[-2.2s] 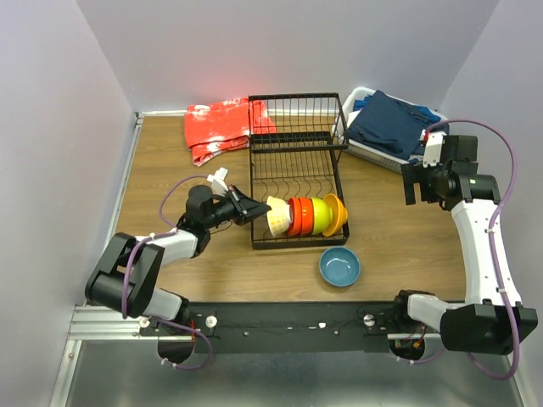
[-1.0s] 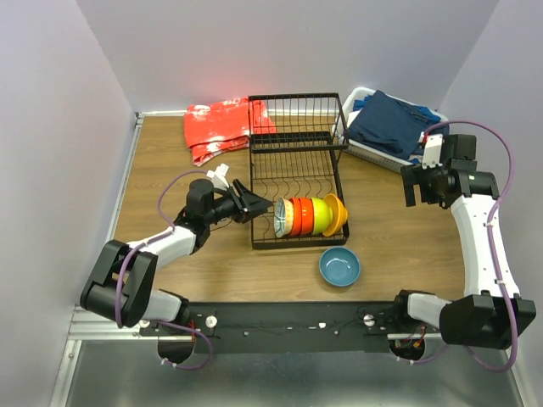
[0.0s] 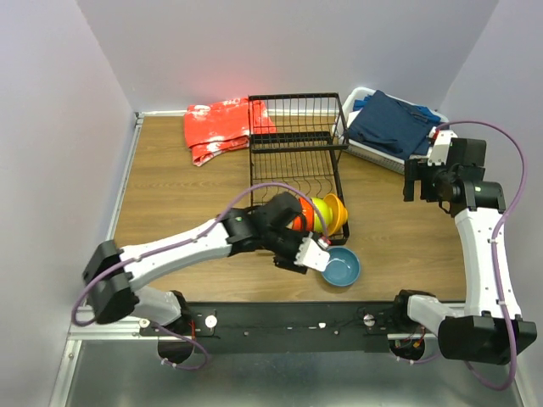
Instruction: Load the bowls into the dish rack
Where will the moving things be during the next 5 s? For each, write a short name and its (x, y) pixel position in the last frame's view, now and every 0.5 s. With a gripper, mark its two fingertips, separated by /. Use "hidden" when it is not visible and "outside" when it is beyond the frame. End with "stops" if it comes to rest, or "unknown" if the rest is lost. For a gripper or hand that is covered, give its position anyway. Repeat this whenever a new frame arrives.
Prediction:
blue bowl: (339, 266) (339, 266) (341, 266) (341, 266) (341, 263) (309, 231) (282, 204) (276, 201) (273, 207) (272, 212) (268, 215)
robot's left gripper: (311, 254)/(305, 269) (321, 270)/(313, 282) (326, 275)/(322, 280) (329, 279)/(329, 279) (324, 292)/(324, 292) (300, 232)/(300, 232) (275, 204)/(275, 204) (268, 195)/(268, 195) (267, 198)/(267, 198) (268, 197)/(268, 197) (261, 203)/(261, 203)

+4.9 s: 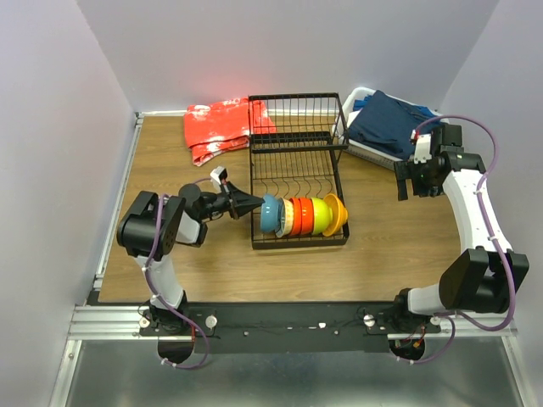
robot's left gripper: (263, 199)/(263, 199) (262, 203)/(262, 203) (256, 200)/(256, 200) (256, 202)/(256, 197) (255, 191)/(257, 190) (257, 202)/(260, 208) (259, 222)/(257, 232) (265, 232)/(261, 241) (267, 230)/(264, 237) (266, 234)/(266, 234) (259, 226)/(259, 226)

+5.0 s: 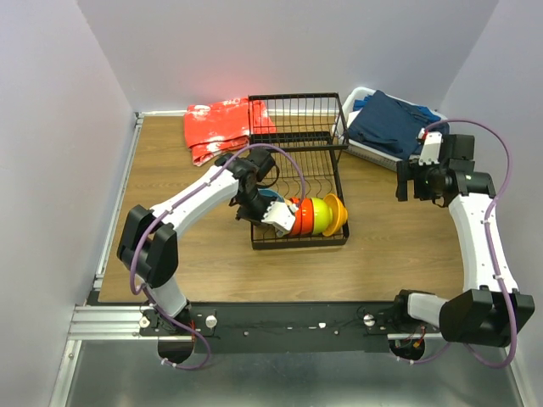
blue bowl: (268, 207) (260, 201) (260, 215) (263, 208) (269, 214) (269, 214) (274, 216) stops
robot's left gripper: (259, 226)/(259, 226) (253, 223)/(253, 223) (263, 232)/(263, 232) (267, 200)/(267, 200) (268, 204)/(268, 204) (267, 200)/(267, 200) (273, 200)/(273, 200) (272, 203)/(272, 203) (272, 203)/(272, 195) (261, 193)/(269, 188) (228, 195)/(247, 201)

